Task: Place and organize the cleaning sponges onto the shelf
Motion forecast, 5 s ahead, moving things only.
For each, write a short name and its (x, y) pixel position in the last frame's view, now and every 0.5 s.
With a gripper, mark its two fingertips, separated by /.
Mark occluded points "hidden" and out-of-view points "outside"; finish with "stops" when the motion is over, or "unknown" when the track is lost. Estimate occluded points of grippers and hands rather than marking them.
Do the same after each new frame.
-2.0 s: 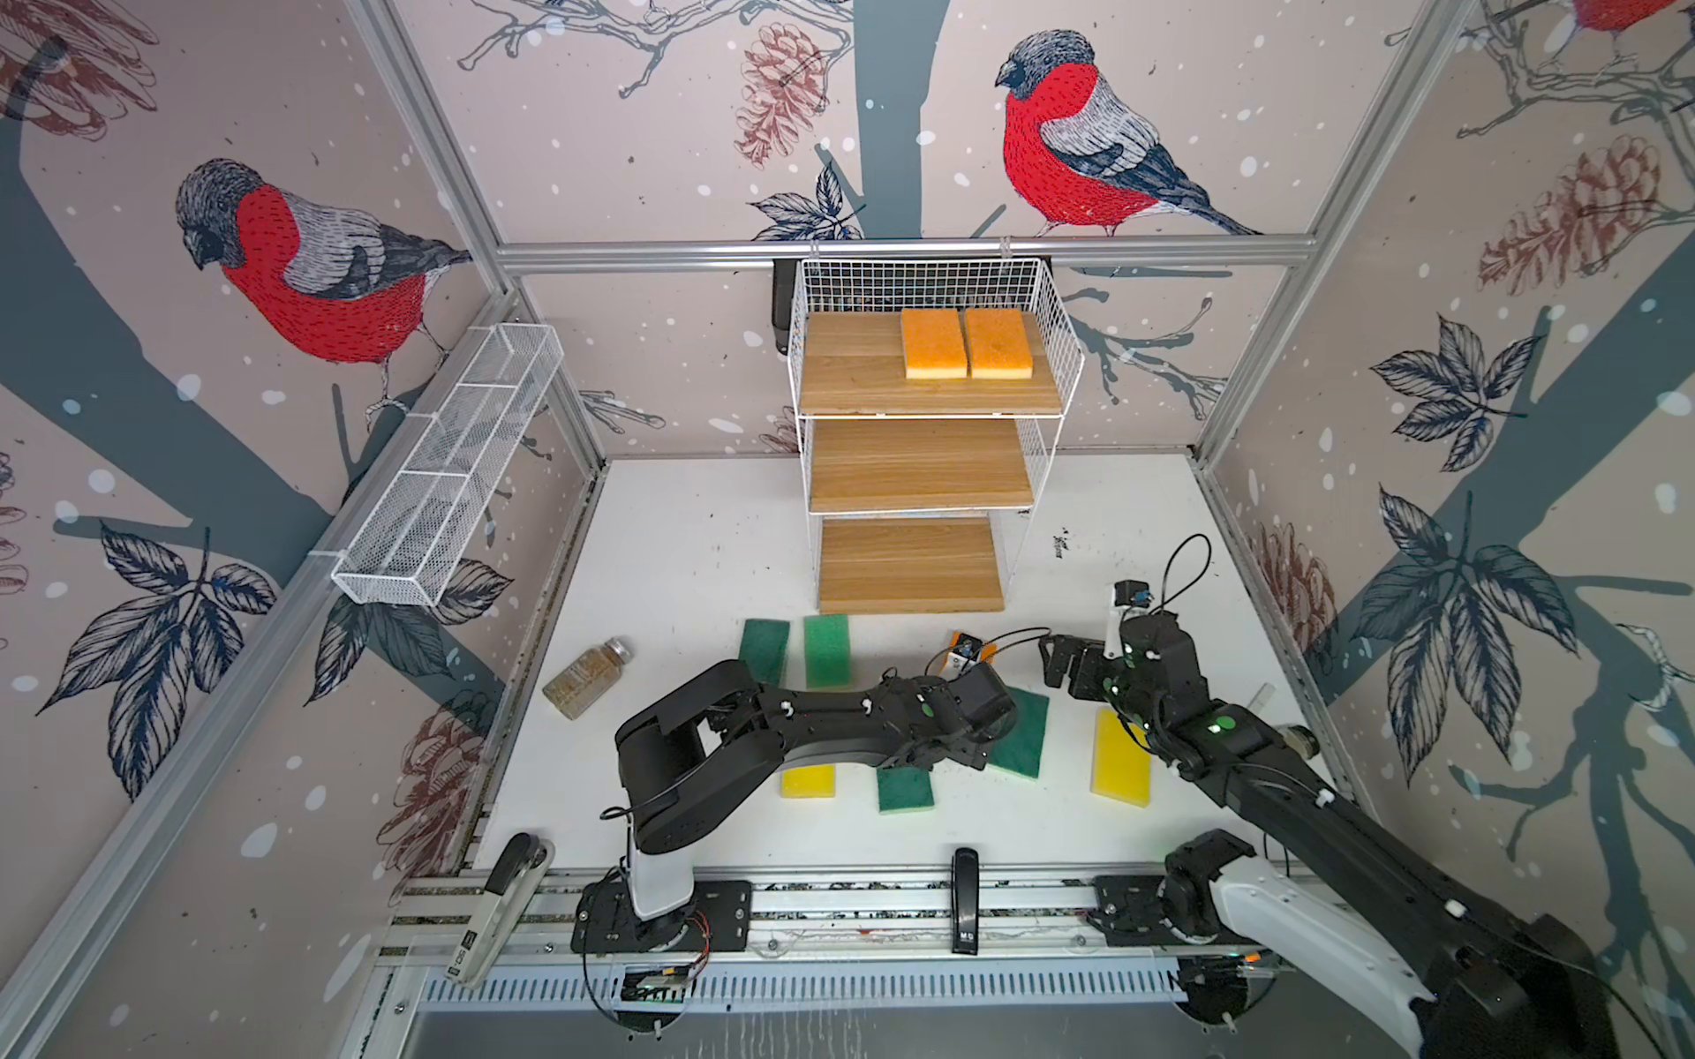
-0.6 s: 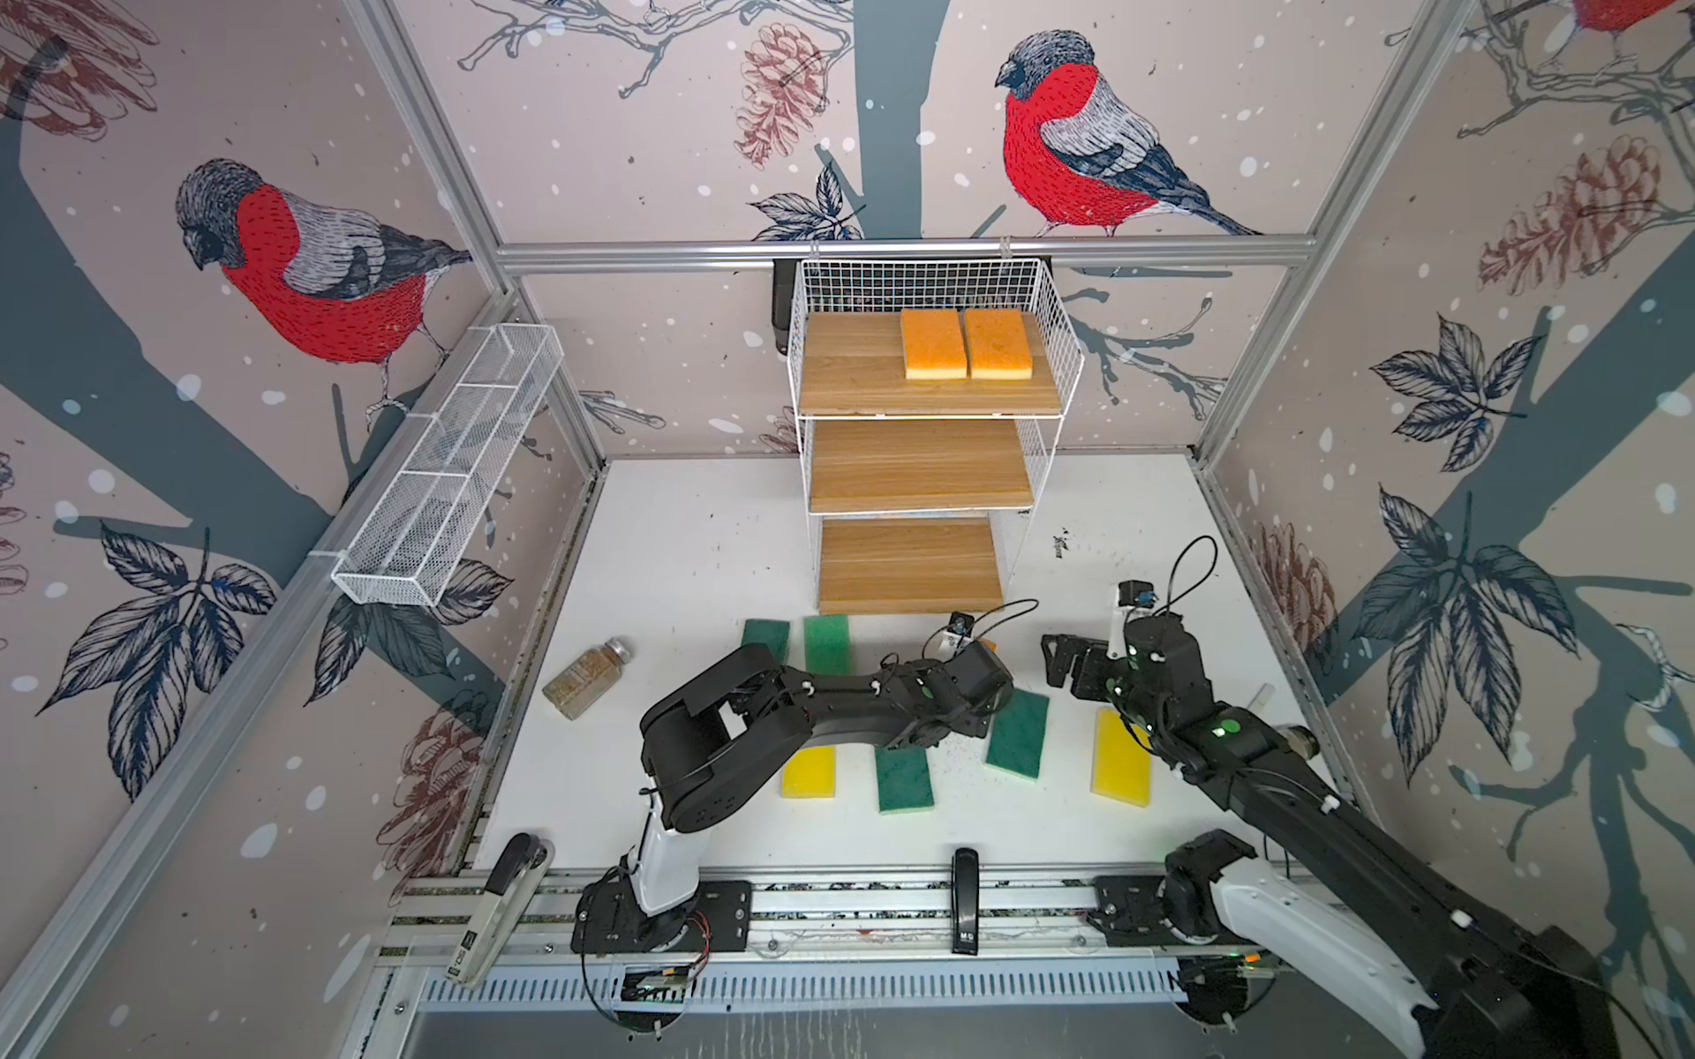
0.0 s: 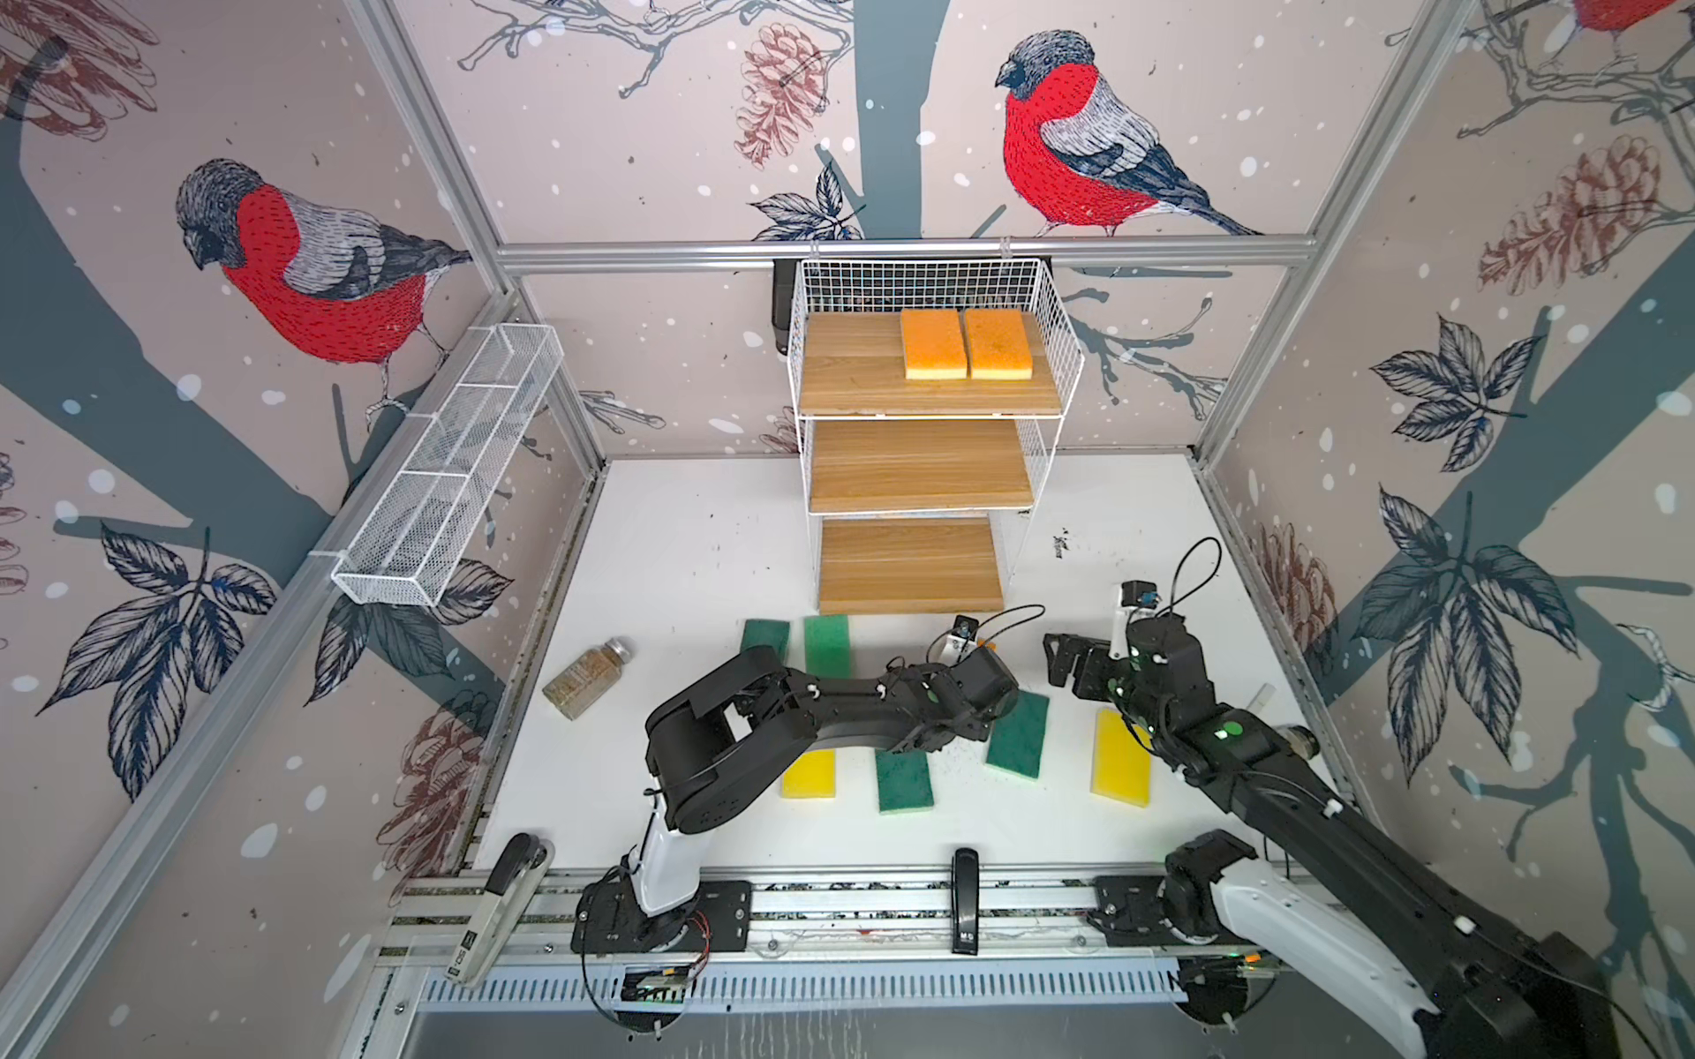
orange sponge: (967, 675) (967, 675) (965, 676) (962, 680) (941, 658) (902, 592) (859, 504) (867, 396) (874, 335) (870, 313) (860, 316)
left gripper: (943, 675)/(993, 688) (943, 677)/(992, 688) (942, 679)/(989, 690) (938, 683)/(986, 693) (915, 660)/(965, 673) (872, 601)/(929, 613) (827, 515)/(888, 525) (833, 412)/(896, 419) (842, 349)/(903, 354) (838, 326)/(902, 328) (831, 326)/(892, 328)

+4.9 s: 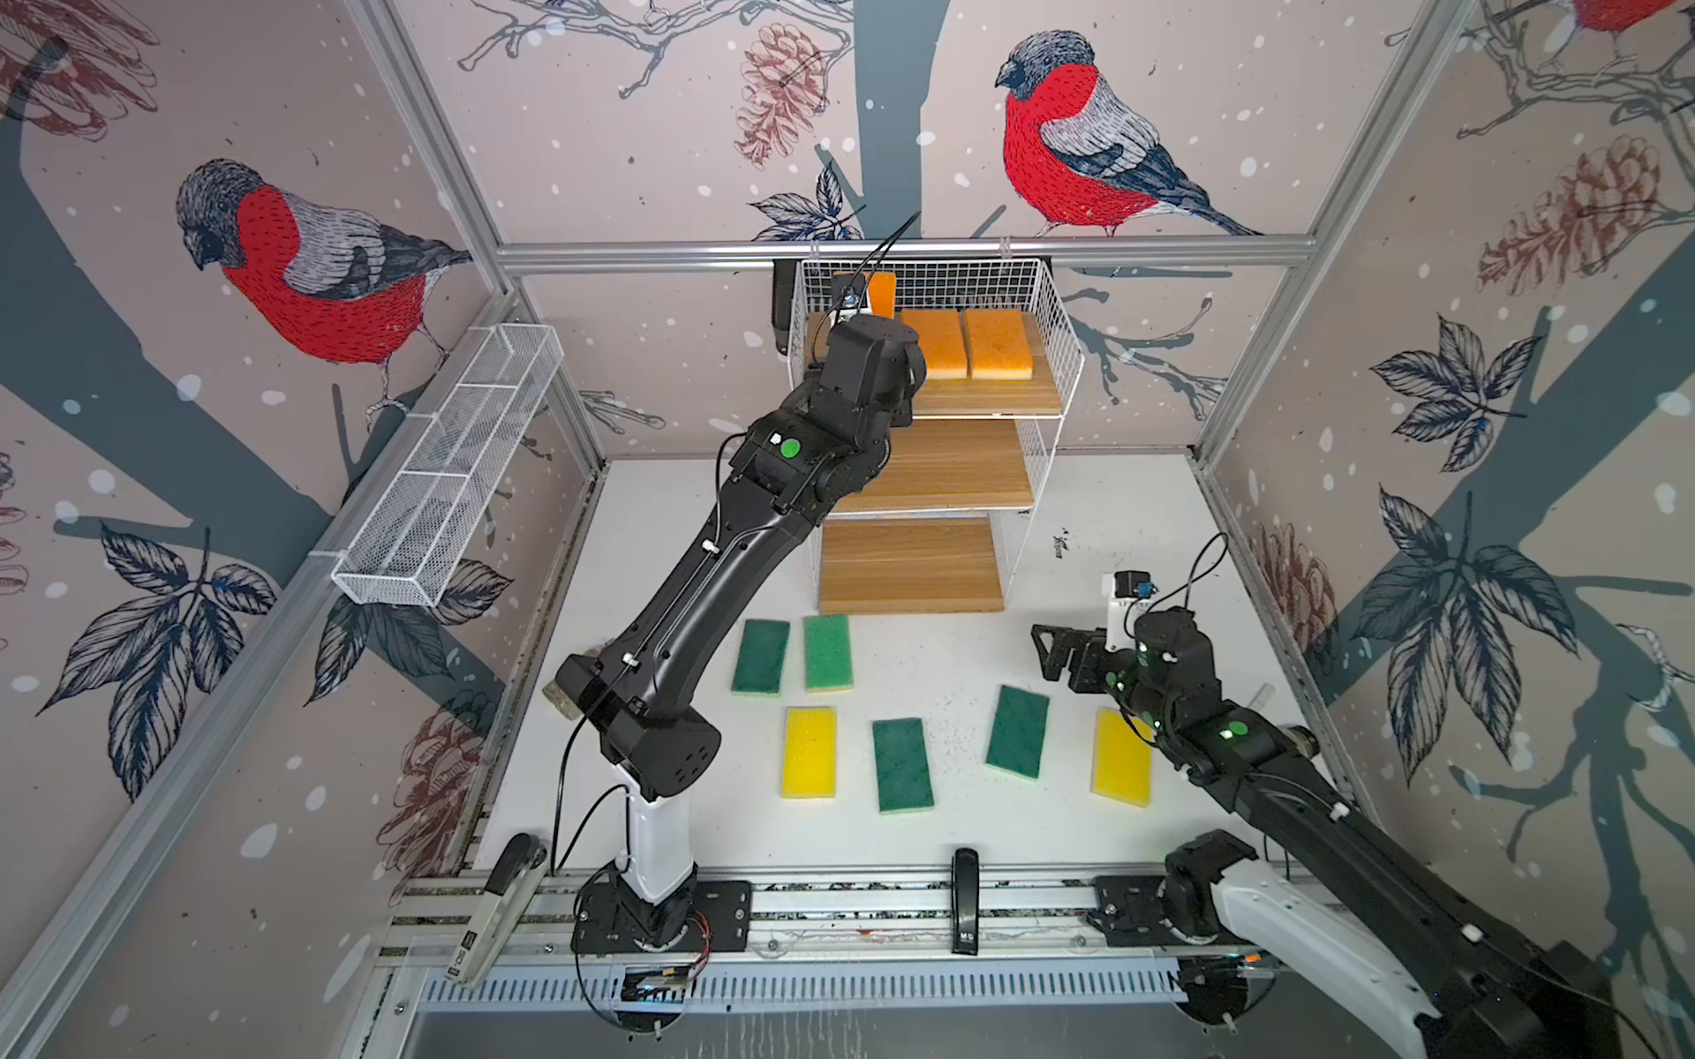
orange sponge: (861, 315) (856, 319) (851, 322) (850, 327) (850, 341) stops
left gripper: (832, 326)/(893, 328) (827, 328)/(888, 328) (822, 330)/(885, 330) (816, 334)/(890, 334) (814, 338)/(892, 338) (815, 362)/(880, 362) (826, 360)/(874, 360) (846, 351)/(882, 351) (848, 351)/(878, 351) (841, 365)/(862, 365) (838, 377)/(853, 377)

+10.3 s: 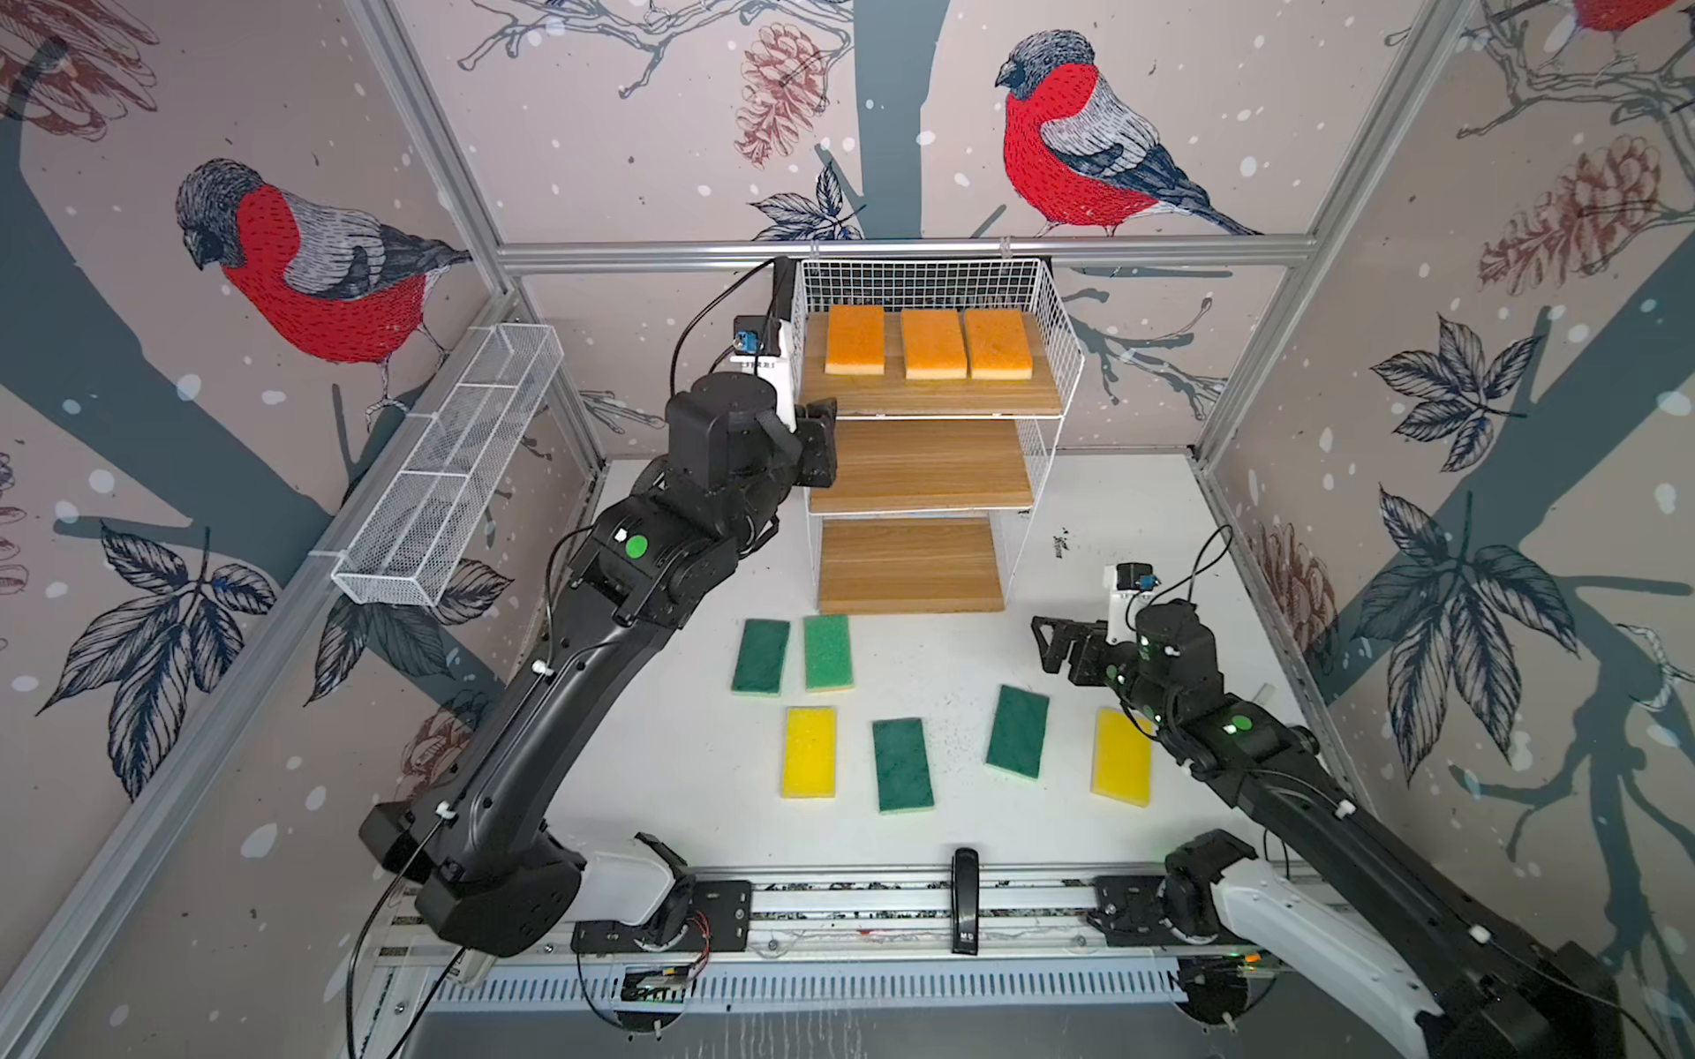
left gripper: (802, 424)/(813, 424) (785, 527)/(796, 527) (768, 630)/(779, 630) (773, 649)/(783, 649) (778, 656)/(789, 656) (779, 658)/(789, 658) stops
right gripper: (1033, 625)/(1043, 622) (1045, 625)/(1057, 621) (1057, 625)/(1070, 620) (1052, 658)/(1072, 650) (1020, 696)/(1055, 696) (1002, 725)/(1052, 730) (987, 740)/(1049, 749) (973, 738)/(1044, 749) (969, 736)/(1042, 749) (983, 733)/(1046, 747) (993, 733)/(1050, 743)

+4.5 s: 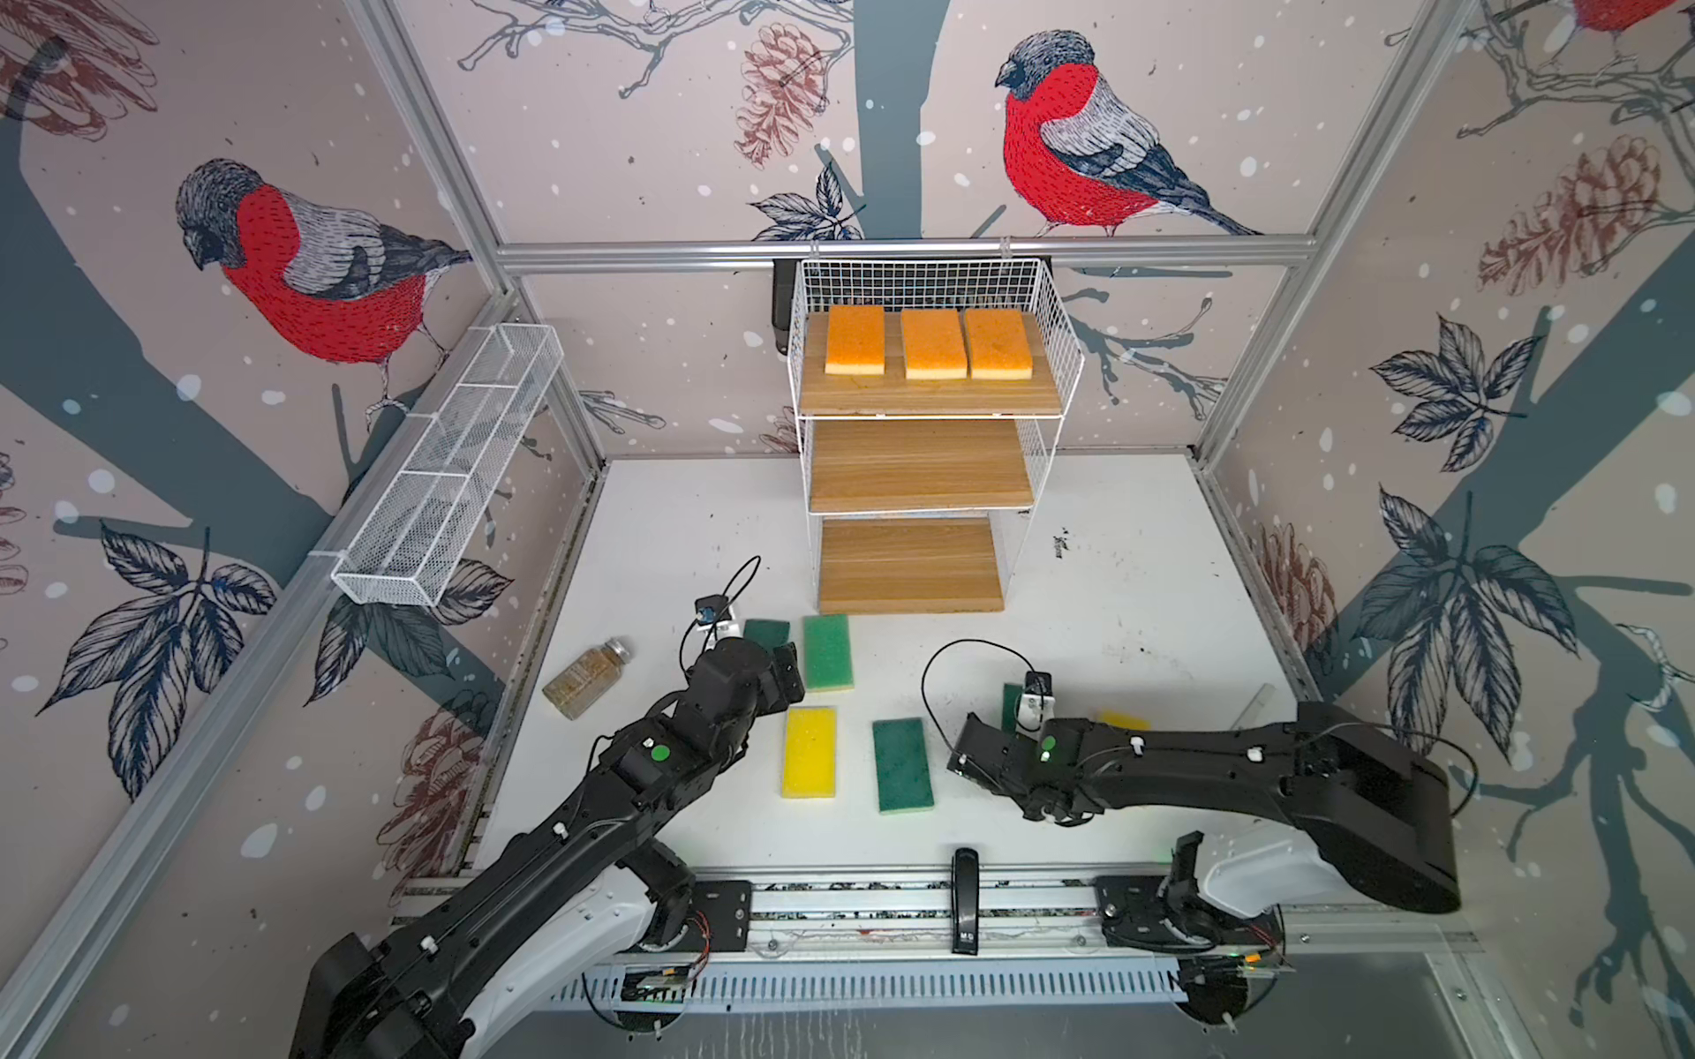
dark green sponge: (1022, 728) (1024, 726) (1026, 725) (1024, 722) (1010, 696) (990, 633) (980, 561) (983, 513) (985, 466) (985, 458) (988, 451)
right gripper: (983, 733)/(1046, 747) (993, 733)/(1050, 743) (1000, 733)/(1053, 741) (998, 730)/(1051, 738) (983, 707)/(1038, 712) (964, 649)/(1019, 649) (953, 580)/(1009, 577) (955, 532)/(1012, 529) (956, 484)/(1014, 482) (956, 476)/(1014, 474) (959, 470)/(1017, 467)

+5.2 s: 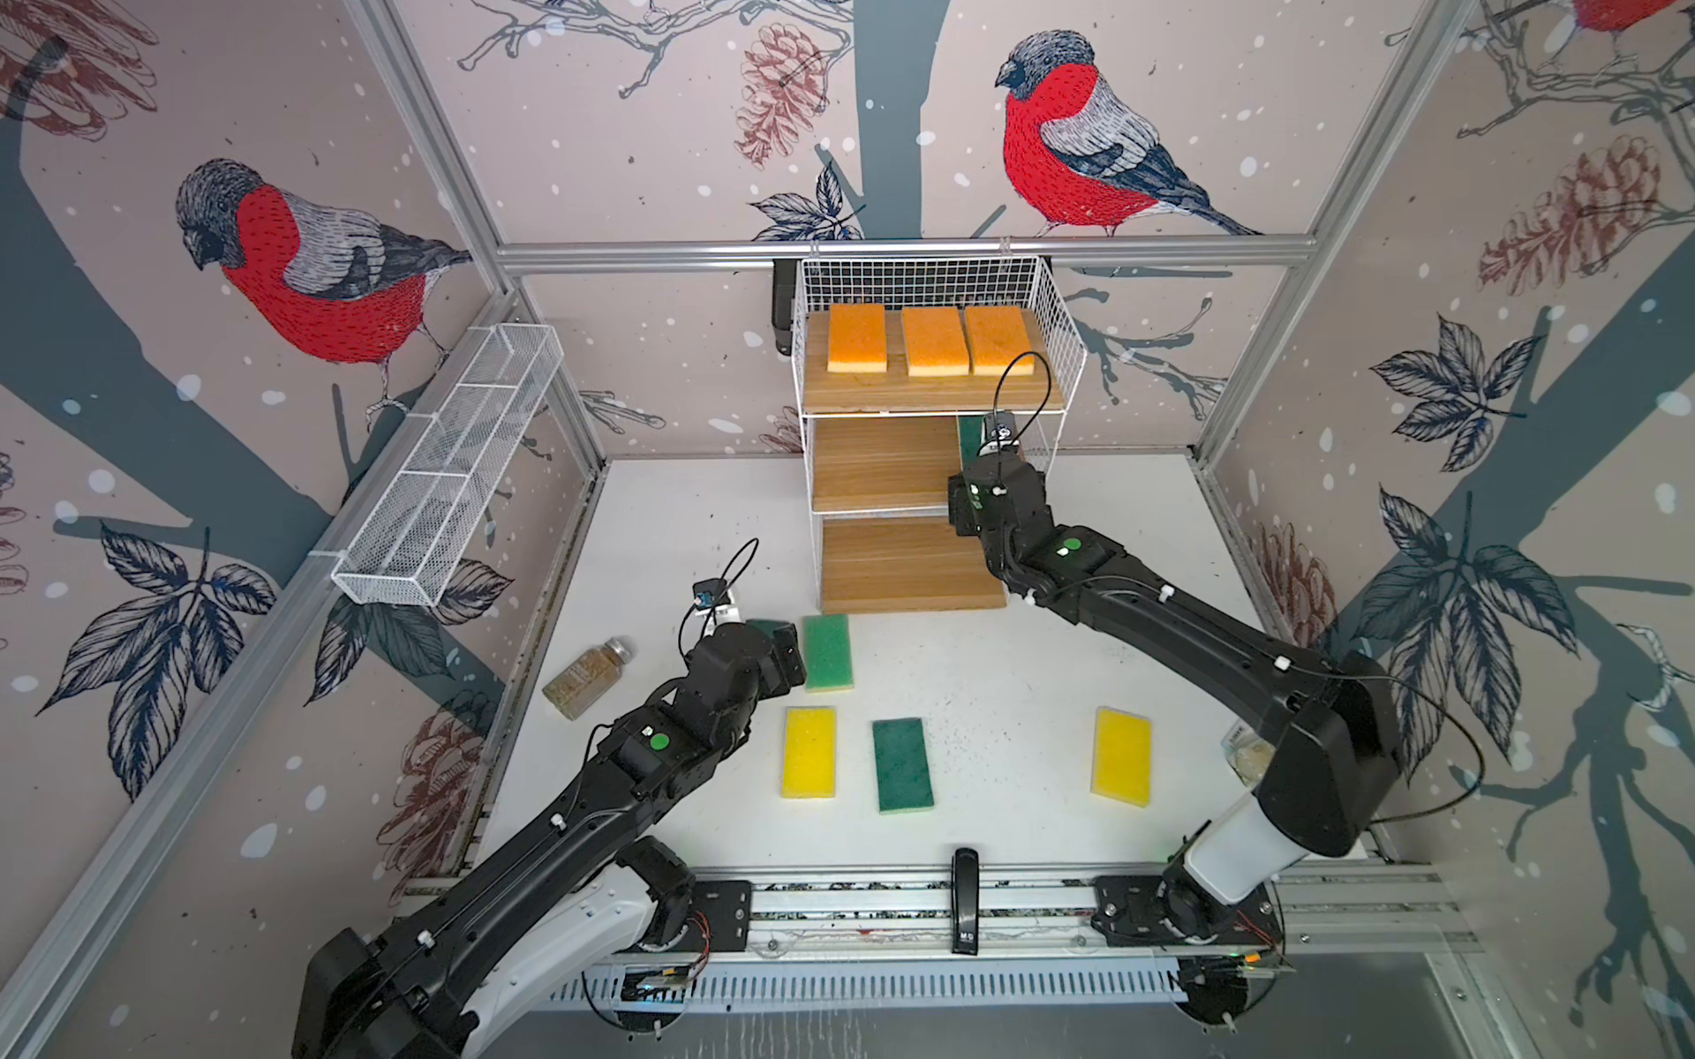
right gripper: (961, 469)/(1020, 466) (959, 471)/(1025, 469) (956, 474)/(1033, 471) (964, 484)/(1041, 482) (988, 503)/(1046, 500) (1001, 522)/(1030, 516) (997, 513)/(1013, 507) (1004, 502)/(1014, 497) (1004, 496)/(1014, 491) (1001, 487)/(1012, 482) (1001, 479)/(1012, 474)

